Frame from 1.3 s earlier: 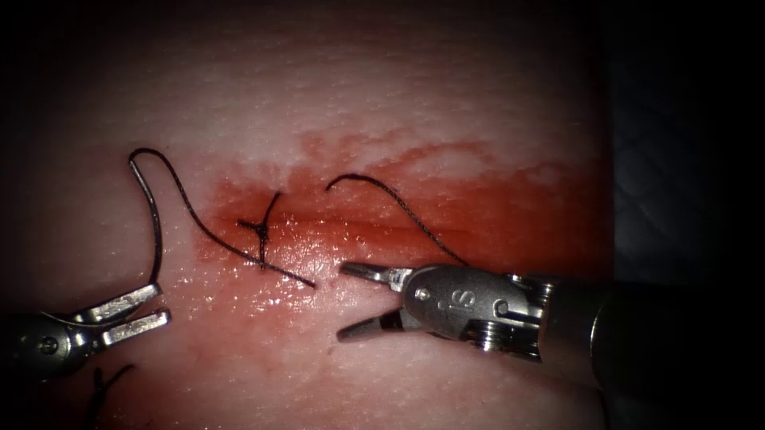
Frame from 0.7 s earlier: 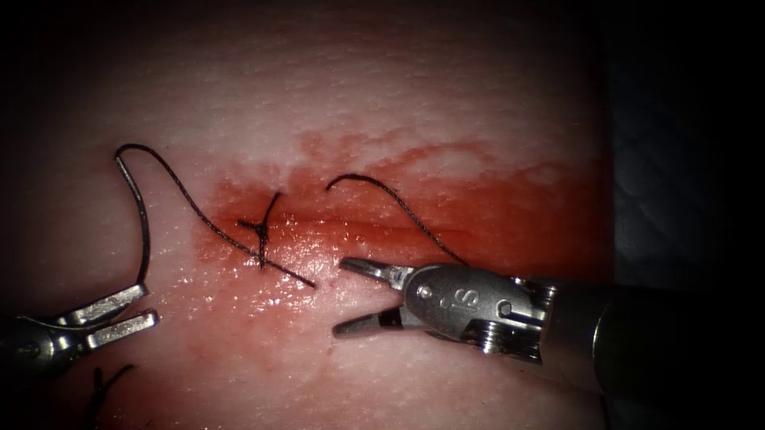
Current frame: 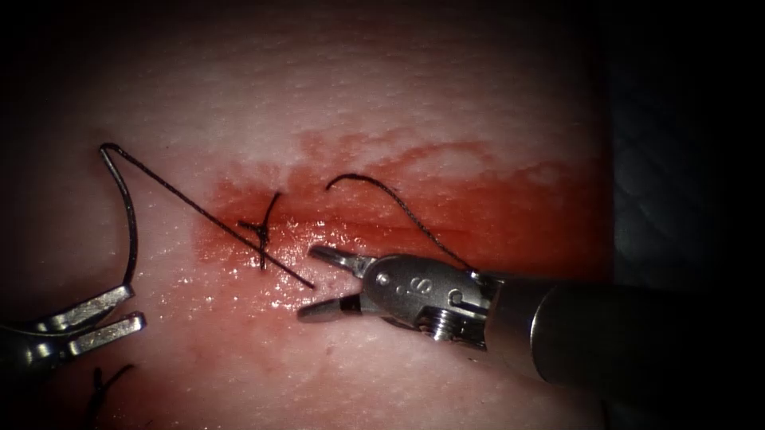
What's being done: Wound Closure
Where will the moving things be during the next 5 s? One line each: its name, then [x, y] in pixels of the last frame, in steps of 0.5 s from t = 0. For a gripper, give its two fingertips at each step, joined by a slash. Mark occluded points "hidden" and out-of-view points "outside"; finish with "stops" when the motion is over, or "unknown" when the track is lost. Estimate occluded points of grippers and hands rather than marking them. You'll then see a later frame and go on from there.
curved suture needle: [128, 216] [139, 224] [151, 233] [156, 248] [131, 258] [91, 247] [76, 236] [60, 225] [59, 223] [62, 222] [64, 213]
black suture thread: [282, 217] [292, 222] [302, 227] [295, 245] [266, 268] [248, 264] [235, 257] [223, 249] [216, 248] [211, 248] [198, 262]
left gripper: [130, 291]/[143, 320] [143, 303]/[155, 332] [155, 314]/[167, 345] [160, 333]/[171, 364] [132, 340]/[144, 371] [91, 321]/[103, 352] [74, 309]/[86, 340] [57, 296]/[69, 327] [56, 293]/[68, 325] [59, 293]/[71, 324] [62, 281]/[75, 311]
right gripper: [311, 251]/[298, 314] [297, 294]/[288, 337] [283, 337]/[279, 360] [275, 363]/[274, 374] outside [234, 381]/[234, 396] [271, 320]/[270, 360] [308, 259]/[306, 324] [302, 270]/[300, 319] [286, 297]/[285, 322] [268, 346]/[267, 357]

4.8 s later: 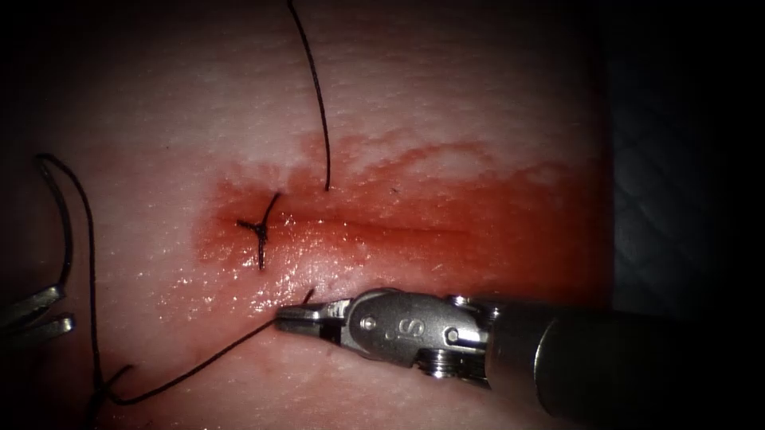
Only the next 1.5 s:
curved suture needle: [63, 222] [64, 203] [62, 196] [59, 193]
black suture thread: [208, 248] [187, 278] [181, 295] [172, 306]
left gripper: [61, 293]/[73, 324] [63, 267]/[77, 295] [59, 258]/[75, 286] [57, 254]/[72, 282]
right gripper: [276, 314]/[275, 324] [256, 388]/[255, 398] [237, 424]/[237, 428] outside

